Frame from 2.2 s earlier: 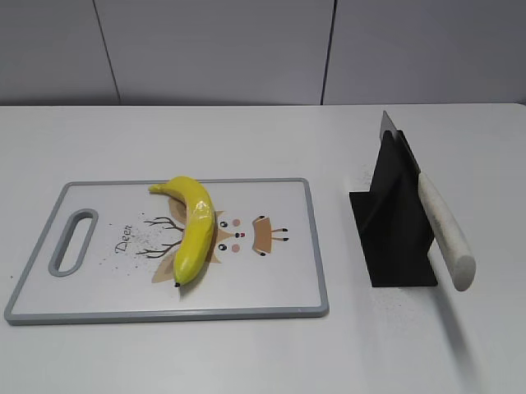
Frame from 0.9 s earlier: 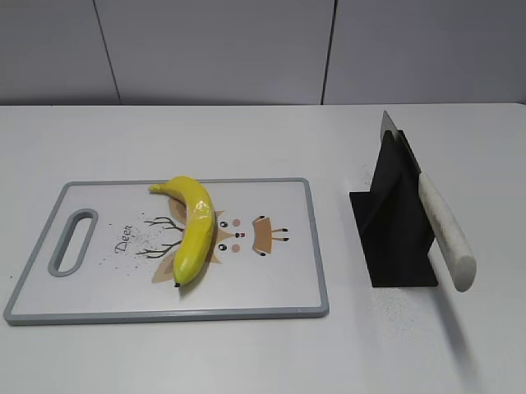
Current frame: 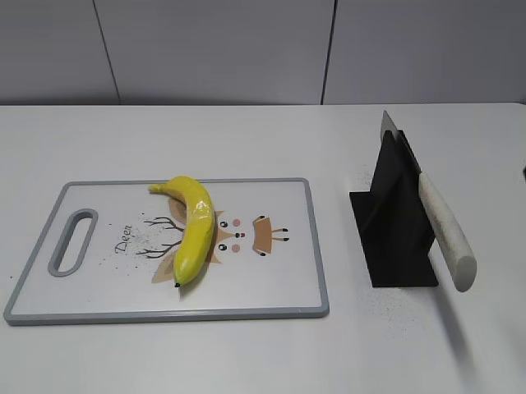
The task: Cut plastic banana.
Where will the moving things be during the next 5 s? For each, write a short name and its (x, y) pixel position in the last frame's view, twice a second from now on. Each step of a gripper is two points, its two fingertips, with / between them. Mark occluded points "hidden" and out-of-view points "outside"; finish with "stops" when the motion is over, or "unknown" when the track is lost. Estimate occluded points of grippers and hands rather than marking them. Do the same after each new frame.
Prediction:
white-handled knife: (427, 199) (427, 199) (427, 199) (434, 190) (430, 113) (387, 52) (285, 101) (236, 149) (221, 141) (215, 161) (221, 194)
robot's left gripper: outside outside outside outside outside outside (8, 45)/(27, 84) (139, 113)/(141, 151) (147, 147)/(147, 171) (139, 171)/(138, 173) (156, 220)/(156, 222)
robot's right gripper: outside (414, 222)/(462, 222) (421, 259)/(447, 259) (433, 247)/(450, 248) (474, 175)/(493, 175) (422, 96)/(432, 88) (340, 149)/(340, 140) (304, 148)/(302, 139) (288, 144)/(287, 135) (282, 169)/(281, 160) (287, 221)/(287, 213)

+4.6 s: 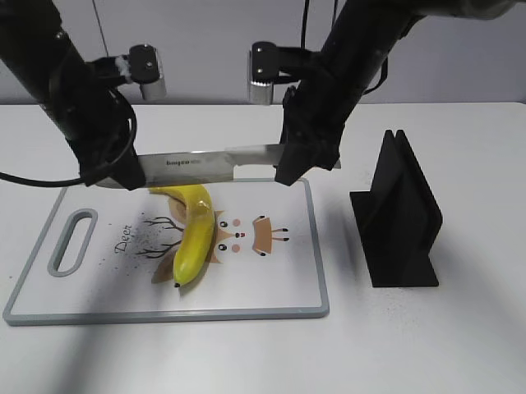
white-handled knife: (214, 166) (223, 201) (219, 163) (244, 137) (269, 111) (313, 102) (380, 114) (443, 127) (431, 147) (428, 163) (430, 177)
robot's left gripper: (141, 180)/(141, 182) (157, 220)/(157, 222) (146, 183)/(146, 184) (143, 153)/(143, 160) (99, 64)/(116, 100) outside outside outside outside stops
robot's right gripper: (283, 181)/(282, 173) (287, 220)/(287, 212) (293, 178)/(293, 169) (294, 149)/(293, 140) (302, 149)/(304, 141) (329, 94)/(339, 90) (411, 116)/(427, 114) (443, 156)/(461, 157) (424, 188)/(441, 189) (436, 173)/(453, 174) (430, 195)/(447, 196)

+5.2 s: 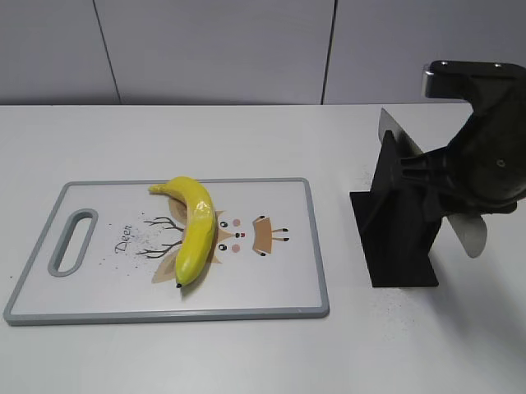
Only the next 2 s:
white-handled knife: (431, 182) (428, 195) stops
robot's right gripper: (434, 213)/(451, 214) (412, 235)/(471, 235) outside outside outside

